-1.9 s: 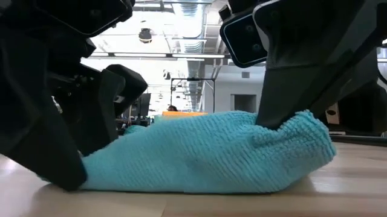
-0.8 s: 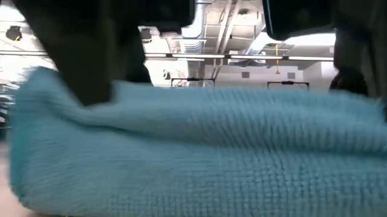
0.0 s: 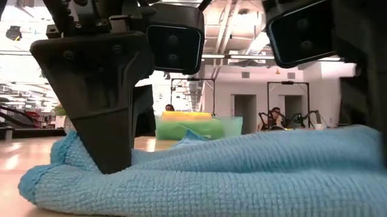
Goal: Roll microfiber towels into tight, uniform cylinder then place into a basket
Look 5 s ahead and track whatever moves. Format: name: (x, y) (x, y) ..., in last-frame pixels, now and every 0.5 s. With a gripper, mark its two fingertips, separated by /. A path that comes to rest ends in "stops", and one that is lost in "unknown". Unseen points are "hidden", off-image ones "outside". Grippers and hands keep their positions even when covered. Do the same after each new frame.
blue microfiber towel: (218, 177) (230, 170) (233, 169) (234, 168) (226, 173) (215, 156) (209, 146) (216, 158) (230, 171) (233, 174) (233, 174)
robot's left gripper: (111, 185)/(111, 185) (119, 185)/(119, 185) (122, 185)/(121, 183) (128, 186)/(122, 178) (130, 186)/(121, 173) (152, 123)/(142, 101) (129, 68)/(105, 39) (171, 81)/(153, 69) (168, 185)/(153, 190) (162, 190)/(147, 195) (159, 193)/(146, 198)
robot's right gripper: (382, 176)/(380, 198) outside outside/(315, 18) outside/(301, 24) outside/(328, 157) (343, 186)/(309, 180) (347, 186)/(318, 183) (352, 185)/(321, 183) (335, 103)/(308, 122) outside outside/(321, 97)

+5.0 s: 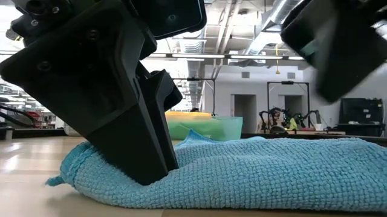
blue microfiber towel: (233, 174) (233, 175) (218, 169) (218, 159) (218, 149) (218, 139) (215, 145) (200, 178) (200, 158) (187, 150) (174, 142)
robot's left gripper: (159, 193)/(146, 198) (161, 194)/(150, 198) (160, 184)/(150, 186) (139, 152)/(127, 151) (110, 108)/(92, 101) (92, 91)/(59, 83) (112, 132)/(84, 129) (81, 194)/(40, 197) (58, 200)/(6, 204) (59, 200)/(9, 203) (90, 160)/(56, 156)
robot's right gripper: outside/(321, 97) outside/(310, 149) outside/(292, 211) outside (309, 209)/(308, 210) (378, 134)/(376, 136) (345, 133)/(345, 133) (386, 197)/(386, 197) (356, 129)/(356, 129) (299, 144)/(299, 144) (268, 163)/(268, 163)

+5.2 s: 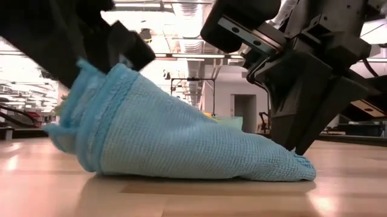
blue microfiber towel: (169, 139) (169, 144) (169, 149) (171, 158) (172, 156) (178, 153) (184, 152) (181, 153) (164, 159) (156, 156) (172, 155)
robot's left gripper: (109, 108)/(84, 99) outside (181, 103)/(174, 99) (146, 145)/(138, 144) (137, 174)/(128, 177) (131, 179)/(121, 182) (134, 180)/(127, 181) (126, 186)/(118, 187) (121, 188)/(112, 189) (95, 170)/(83, 170) (80, 166)/(66, 167)
robot's right gripper: (274, 167)/(274, 167) (266, 166)/(266, 166) (266, 167)/(266, 167) (265, 167)/(267, 168) (233, 153)/(251, 163) (275, 54)/(285, 71) (308, 44)/(277, 59) (314, 124)/(259, 110) (282, 178)/(245, 158) (245, 172)/(243, 170) (243, 154)/(242, 156)

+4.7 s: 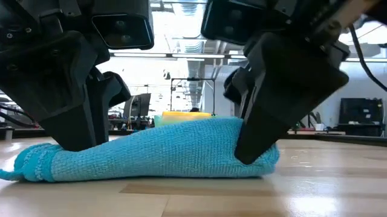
blue microfiber towel: (157, 153) (181, 156) (170, 146) (166, 141) (172, 141) (178, 141) (181, 139) (198, 154) (209, 156) (201, 150) (200, 149)
robot's left gripper: (89, 168)/(76, 169) (62, 150)/(45, 149) (65, 70)/(36, 59) (86, 110)/(60, 110) (107, 161)/(86, 168) (113, 168)/(112, 169) (25, 133)/(24, 133) (109, 146)/(109, 146) (131, 155)/(132, 153) (128, 159)/(128, 158) (128, 159)/(128, 158)
robot's right gripper: (243, 163)/(240, 163) (271, 163)/(270, 165) (257, 148)/(258, 151) (236, 133)/(237, 137) (235, 131)/(236, 135) (249, 128)/(250, 132) (288, 113)/(287, 119) (306, 166)/(309, 171) (295, 160)/(309, 182) (319, 73)/(330, 131) outside/(292, 50)

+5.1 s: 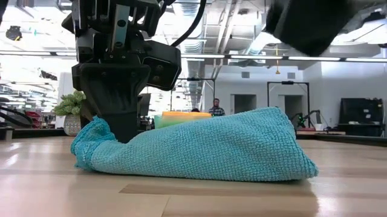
blue microfiber towel: (200, 149) (200, 150) (201, 151) (195, 152) (186, 153) (177, 154) (180, 164) (169, 170) (175, 172) (190, 177) (184, 175)
robot's left gripper: (128, 159)/(128, 158) (130, 159)/(130, 158) (135, 161)/(139, 153) (136, 161)/(142, 152) (137, 161)/(144, 153) (142, 145)/(146, 137) (126, 111)/(122, 100) (95, 49)/(53, 21) (72, 152)/(17, 159) (91, 177)/(60, 176) (156, 70)/(147, 63)
robot's right gripper: outside/(277, 52) (305, 82)/(255, 96) (306, 90)/(257, 103) (292, 184)/(257, 167) (279, 208)/(265, 197) outside outside outside outside outside outside

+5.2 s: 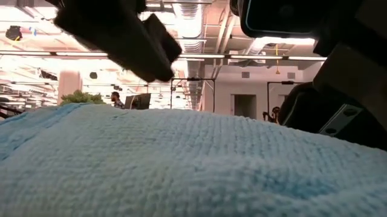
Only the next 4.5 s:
blue microfiber towel: (181, 175) (181, 176) (181, 174) (207, 166) (216, 169) (208, 164) (201, 163) (204, 163) stops
robot's left gripper: (171, 74)/(165, 68) (230, 118)/(230, 117) (215, 187)/(215, 187) (206, 195)/(206, 195) (199, 186)/(199, 186) (191, 160)/(191, 160) (191, 159)/(189, 156) (192, 118)/(189, 107) (163, 33)/(142, 10) (138, 110)/(100, 106)
robot's right gripper: outside outside outside outside outside outside outside (351, 197)/(350, 198) (350, 195)/(350, 196) (346, 193)/(346, 193)

